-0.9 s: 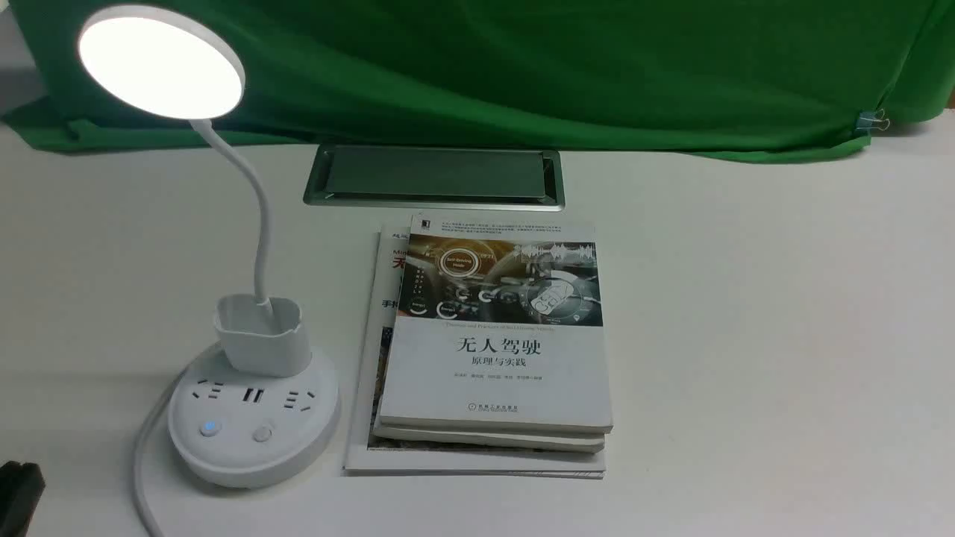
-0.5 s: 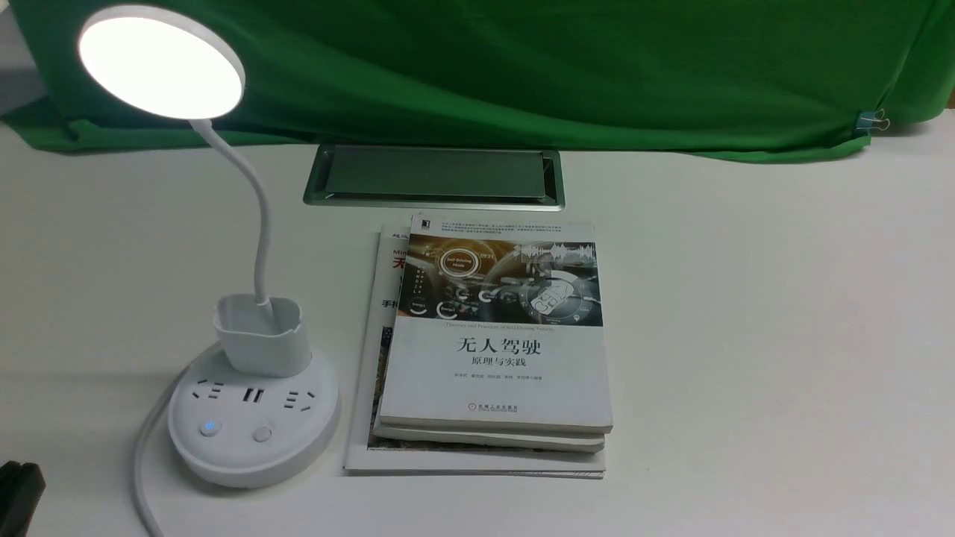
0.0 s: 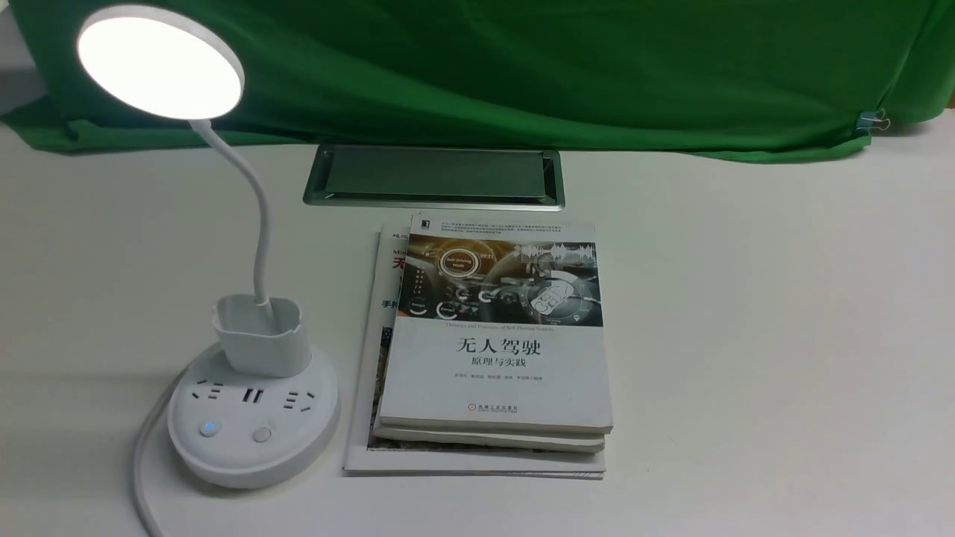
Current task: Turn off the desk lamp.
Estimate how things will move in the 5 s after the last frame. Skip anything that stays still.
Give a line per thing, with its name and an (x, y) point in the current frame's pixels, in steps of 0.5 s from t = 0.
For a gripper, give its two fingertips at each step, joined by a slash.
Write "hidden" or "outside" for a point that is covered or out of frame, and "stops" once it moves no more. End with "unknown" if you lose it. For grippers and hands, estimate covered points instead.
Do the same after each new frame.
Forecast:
robot's left gripper: outside outside outside (212, 413)/(214, 413) (268, 420)/(270, 421) (264, 397)/(267, 398) (275, 438)/(277, 439) (224, 339)/(227, 340) (38, 302)/(41, 303) (8, 303)/(11, 303) (8, 427)/(11, 428)

